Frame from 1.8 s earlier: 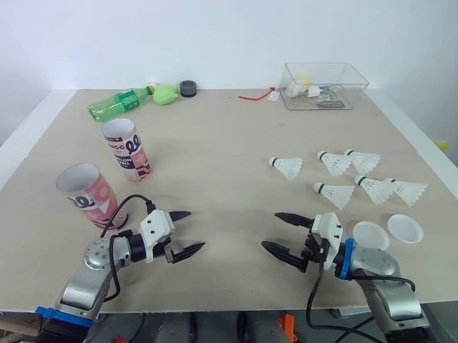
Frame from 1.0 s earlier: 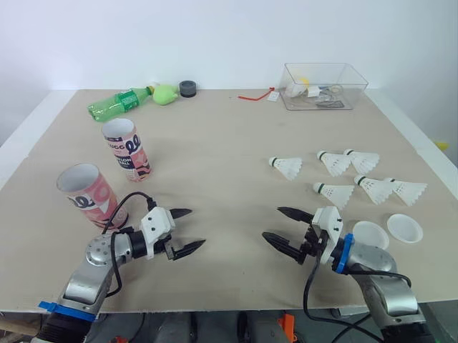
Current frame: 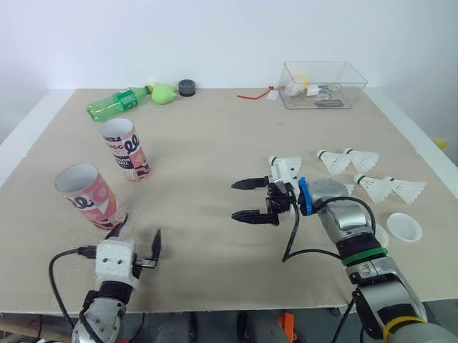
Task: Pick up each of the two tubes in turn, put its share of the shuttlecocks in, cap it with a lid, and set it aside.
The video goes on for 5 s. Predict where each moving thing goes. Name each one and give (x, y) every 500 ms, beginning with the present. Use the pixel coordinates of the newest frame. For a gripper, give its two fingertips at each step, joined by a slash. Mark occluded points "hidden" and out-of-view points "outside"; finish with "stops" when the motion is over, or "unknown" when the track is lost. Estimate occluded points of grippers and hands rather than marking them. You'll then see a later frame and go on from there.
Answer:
pink patterned tube: (93, 197) (91, 195) (89, 193) (113, 192) (158, 196) (217, 204) (231, 207) (234, 208) (235, 211) (235, 206) (233, 202)
white shuttlecock: (336, 194) (336, 194) (336, 194) hidden hidden (340, 192) (340, 192) (340, 192) (340, 192) (341, 191) (338, 179)
left gripper: (127, 216)/(159, 229) (108, 210)/(141, 217) (89, 205)/(124, 205) (110, 200)/(140, 207) (152, 201)/(170, 217) (208, 207)/(209, 235) (221, 209)/(218, 239) (223, 210)/(219, 240) (223, 213)/(218, 243) (223, 208)/(218, 238) (222, 204)/(218, 234)
right gripper: (231, 186)/(231, 217) (232, 185)/(232, 216) (233, 185)/(233, 215) (240, 186)/(239, 216) (252, 189)/(251, 220) (269, 195)/(266, 227) (302, 193)/(290, 215) (337, 190)/(316, 204) (357, 196)/(333, 206) (350, 192)/(330, 199) (341, 186)/(335, 188)

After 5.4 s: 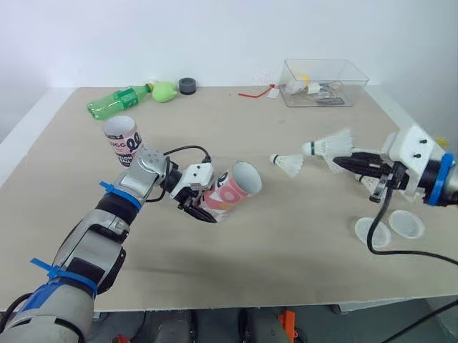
white shuttlecock: (331, 146) (267, 156) (255, 168) (251, 173) (247, 178) hidden hidden hidden hidden hidden hidden
white shuttlecock: (291, 165) (291, 165) (291, 165) (290, 164) (289, 164) (291, 152) (295, 132) (286, 135) (265, 159) (248, 175) (245, 177)
right gripper: (338, 156)/(333, 160) (282, 160)/(276, 169) (257, 164)/(265, 181) (271, 165)/(271, 177) (285, 165)/(277, 172) (292, 155)/(282, 159) (294, 138)/(288, 140) (289, 142)/(284, 148) (275, 165)/(269, 175) (265, 158)/(268, 193) (365, 165)/(345, 184)

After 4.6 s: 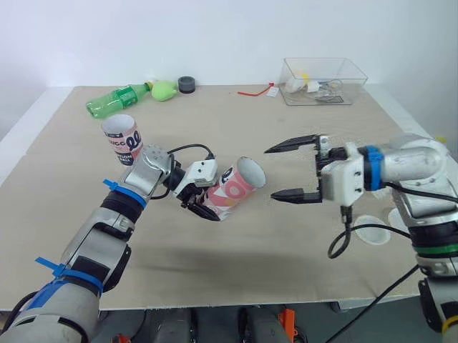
white shuttlecock: (374, 182) (374, 182) (374, 181) (374, 180) (375, 178) (342, 172) (300, 165) (265, 159) (262, 160) (259, 160) (255, 164)
left gripper: (223, 191)/(220, 220) (223, 190)/(220, 219) (227, 192)/(225, 222) (226, 193)/(224, 222) (226, 194)/(223, 223) (227, 191)/(224, 221) (228, 189)/(226, 218) (229, 187)/(227, 215) (230, 187)/(228, 216) (230, 188)/(228, 217) (231, 188)/(231, 216)
right gripper: (264, 152)/(270, 196) (390, 168)/(364, 181) (395, 183)/(372, 189) (385, 181)/(370, 185) (375, 179)/(368, 181) (343, 173)/(338, 178) (305, 166)/(302, 175) (274, 161)/(272, 173) (271, 164)/(267, 175) (269, 165)/(263, 174) (288, 143)/(283, 164)

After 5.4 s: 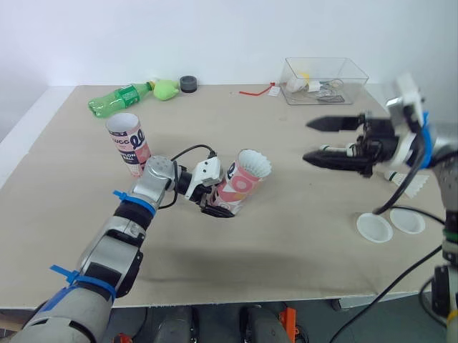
pink patterned tube: (240, 183) (249, 187) (253, 189) (253, 190) (253, 191) (251, 189) (258, 190) (264, 191) (261, 191) (255, 192) (253, 194)
white shuttlecock: (250, 169) (255, 173) (260, 177) (261, 180) (262, 183) hidden hidden (273, 179) (267, 180) (259, 181) (255, 184)
left gripper: (233, 187)/(235, 216) (246, 195)/(255, 223) (248, 194)/(255, 222) (248, 195)/(252, 222) (248, 197)/(250, 224) (247, 194)/(250, 222) (250, 195)/(258, 222) (253, 196)/(266, 222) (252, 196)/(264, 222) (251, 196)/(259, 222) (252, 198)/(258, 225)
right gripper: (306, 124)/(302, 157) (302, 136)/(300, 171) (279, 133)/(288, 178) (265, 153)/(272, 181) (254, 179)/(257, 182) (245, 190)/(248, 194) (276, 170)/(277, 174) (307, 149)/(306, 153) (322, 156)/(320, 164) (335, 170)/(331, 181) (349, 188)/(345, 206)

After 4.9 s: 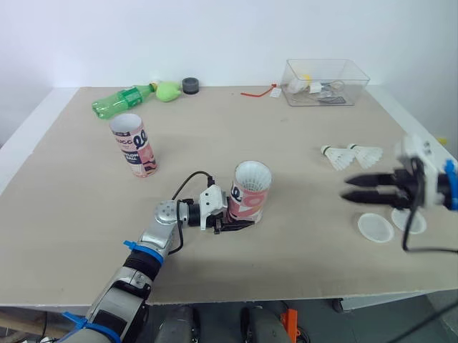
pink patterned tube: (250, 192) (264, 203) (267, 205) (268, 205) (268, 204) (267, 204) (266, 204) (270, 192) (273, 187) stops
white shuttlecock: (252, 182) (268, 194) (271, 196) (271, 195) (272, 194) (270, 194) (269, 193) (273, 180) (276, 176) hidden hidden
white round lid: (373, 227) (373, 227) (373, 227) (373, 226) (372, 225) (358, 220) (344, 214) (321, 152) (293, 168) (282, 167) (284, 170)
left gripper: (250, 196)/(255, 222) (263, 206)/(267, 235) (266, 208)/(269, 237) (266, 208)/(270, 238) (267, 208)/(271, 237) (266, 208)/(270, 237) (265, 207)/(269, 237) (268, 197)/(276, 224) (270, 191)/(279, 218) stops
right gripper: (344, 181)/(340, 196) (368, 217)/(367, 245) (375, 225)/(378, 255) (366, 207)/(372, 238) (361, 197)/(366, 222) (351, 197)/(352, 213) (340, 198)/(339, 203) (312, 132)/(313, 137) (278, 150)/(281, 155) (266, 151)/(269, 156) (266, 158)/(269, 162)

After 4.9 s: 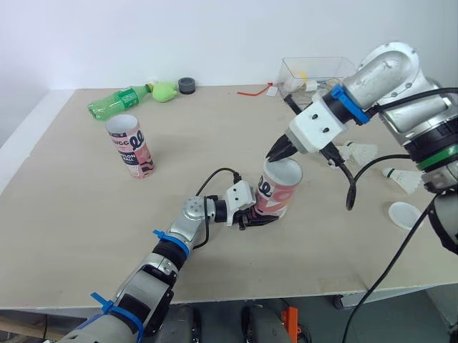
right gripper: (266, 157)/(268, 161) (266, 160)/(269, 164) (266, 161)/(270, 164) (266, 154)/(268, 159) (262, 154)/(265, 159) (262, 155)/(264, 159) (260, 155)/(263, 159) (258, 153)/(261, 158) (259, 153)/(262, 157) (262, 150)/(265, 154) (267, 140)/(269, 145)

